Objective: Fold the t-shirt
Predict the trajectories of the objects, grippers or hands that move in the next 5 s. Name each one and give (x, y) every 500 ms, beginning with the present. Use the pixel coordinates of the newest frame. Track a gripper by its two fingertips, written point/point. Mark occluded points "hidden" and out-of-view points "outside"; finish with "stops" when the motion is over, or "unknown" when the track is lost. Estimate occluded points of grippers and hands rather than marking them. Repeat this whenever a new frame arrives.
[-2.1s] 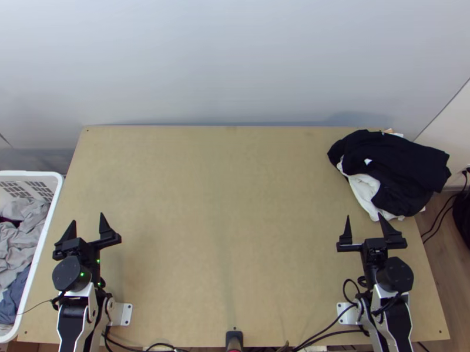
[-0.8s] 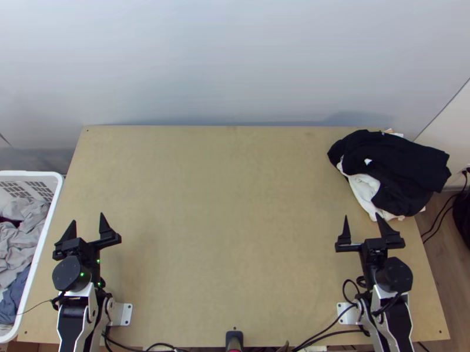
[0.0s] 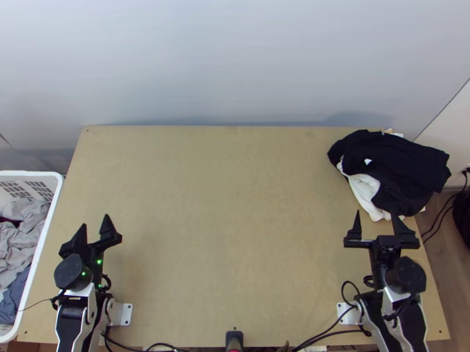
light grey t-shirt: (18, 239) (18, 239) (18, 239) (18, 239) (18, 239) (18, 238) (18, 237) (18, 224) (33, 207) (92, 198) (157, 210)
robot's left gripper: (86, 225)/(109, 215) (42, 214)/(69, 199) (1, 220)/(25, 199) outside outside/(0, 222) (7, 253)/(18, 234) (19, 245)/(19, 244) outside outside (98, 168)/(98, 168) (186, 193)/(186, 193)
robot's right gripper: (357, 209)/(392, 209) (354, 189)/(388, 191) (354, 185)/(388, 188) (356, 189)/(390, 193) (354, 192)/(389, 194) (349, 192)/(383, 194) (346, 191)/(379, 192) (360, 173)/(396, 178) (372, 174)/(410, 180) (379, 177)/(417, 184) (382, 180)/(421, 187)

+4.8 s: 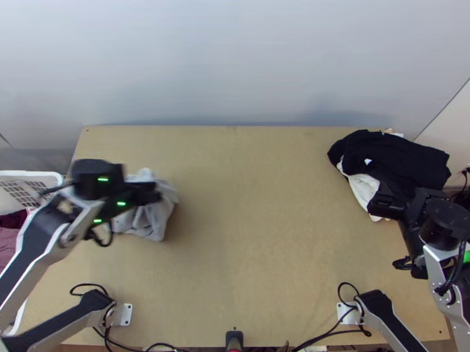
light grey t-shirt: (141, 207) (181, 215) (221, 223) (245, 227) (245, 227) (245, 227) (245, 227) (245, 227) (245, 226) (241, 224) (228, 209)
robot's left gripper: (154, 182)/(154, 182) (240, 198)/(240, 198) (290, 198)/(314, 214) (219, 181)/(247, 193) (170, 208)/(195, 216) (172, 223)/(193, 230) (185, 232)/(193, 234) (188, 223)/(188, 223) (184, 217)/(184, 217) (181, 207)/(181, 207) (162, 174)/(162, 174)
robot's right gripper: (380, 180)/(418, 187) (386, 183)/(424, 192) (390, 184)/(427, 195) (356, 182)/(389, 189) (306, 198)/(335, 194) (286, 202)/(314, 195) (271, 206)/(298, 197) (246, 234)/(270, 218) (230, 250)/(250, 231) (241, 229)/(243, 227) (266, 171)/(266, 171)

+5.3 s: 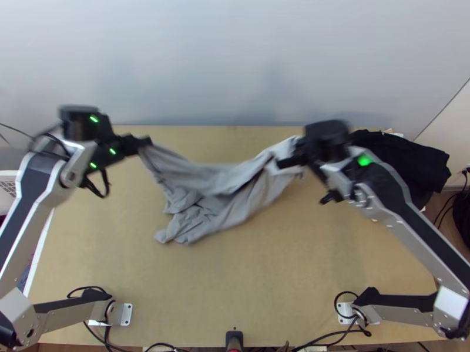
light grey t-shirt: (219, 190) (227, 185) (234, 179) (242, 174) (242, 177) (242, 180) (242, 187) stops
robot's left gripper: (140, 140)/(140, 140) (66, 78)/(66, 78) outside (15, 108)/(15, 108) (106, 130)/(106, 130) (138, 114)/(138, 114) (158, 132)/(158, 132) (162, 140)/(162, 140) (160, 139)/(160, 139) (159, 142)/(159, 142) (159, 144)/(159, 144)
robot's right gripper: (298, 137)/(299, 137) (378, 92)/(378, 92) (466, 76)/(466, 76) (452, 113)/(453, 113) (372, 121)/(373, 121) (348, 111)/(348, 111) (323, 119)/(340, 125) (310, 117)/(336, 126) (280, 195)/(308, 191) (272, 252)/(297, 242) (258, 267)/(280, 255)

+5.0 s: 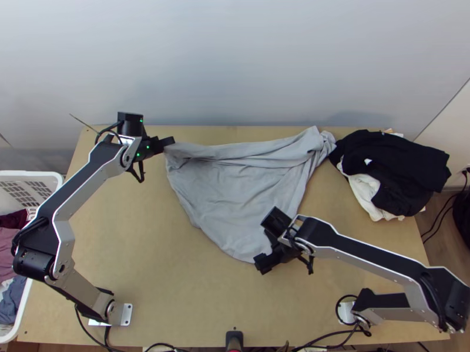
light grey t-shirt: (242, 189) (227, 175) (211, 158) (191, 123) (203, 129) (249, 164) (270, 192) (274, 204) (270, 205) stops
robot's left gripper: (159, 144)/(159, 144) (156, 146)/(156, 146) (123, 111)/(123, 111) (33, 40)/(33, 40) (23, 51)/(23, 51) (154, 174)/(154, 174) (227, 258)/(227, 258) (243, 255)/(263, 278) (209, 200)/(233, 210) (169, 189)/(192, 192) (172, 184)/(193, 187)
robot's right gripper: (258, 267)/(280, 255) (260, 253)/(260, 253) (269, 167)/(269, 167) (298, 98)/(299, 98) (332, 65)/(333, 65) (358, 91)/(358, 91) (380, 124)/(380, 124) (378, 129)/(378, 130) (362, 124)/(388, 135) (352, 130)/(381, 140) (345, 144)/(374, 154)

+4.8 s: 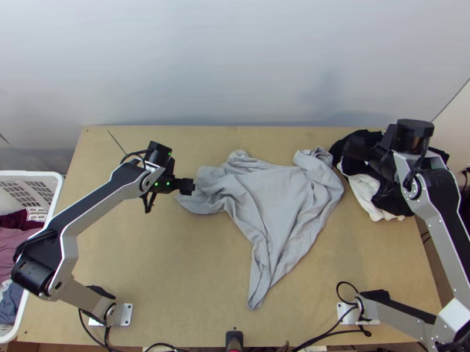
light grey t-shirt: (267, 206) (267, 206) (267, 206) (267, 206) (266, 206) (265, 205) (264, 205) (264, 205) (252, 194) (240, 182) (219, 144)
robot's left gripper: (169, 186)/(191, 188) (176, 182)/(196, 184) (182, 188)/(199, 190) (189, 190)/(195, 191) (187, 186)/(187, 186) (181, 184)/(181, 184) (178, 186)/(179, 186) (178, 187)/(178, 187) (177, 187)/(177, 187) (152, 161)/(152, 161) (98, 113)/(98, 113)
robot's right gripper: (347, 138)/(377, 148) (339, 152)/(369, 160) (337, 155)/(366, 164) (337, 158)/(366, 167) (299, 197)/(325, 201) (271, 258)/(296, 254) (255, 272)/(278, 262) (252, 269)/(268, 260) (262, 254)/(263, 254) (282, 194)/(282, 194) (347, 119)/(347, 119)

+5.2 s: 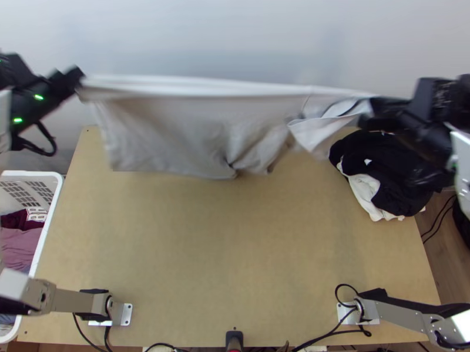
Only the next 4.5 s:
light grey t-shirt: (209, 122) (222, 115) (238, 149) (247, 212) (252, 242) (251, 232) (231, 208) (225, 194) (221, 188) (220, 191)
robot's left gripper: (65, 75)/(65, 75) outside outside outside outside (58, 187)/(58, 187) (101, 162)/(101, 162) (129, 138)/(129, 138) (142, 132)/(142, 132) (141, 137)/(153, 130)
robot's right gripper: (380, 94)/(380, 94) (464, 61)/(464, 61) outside outside outside outside (383, 130)/(383, 130) (333, 109)/(333, 109) (310, 111)/(310, 111) (287, 118)/(307, 124)

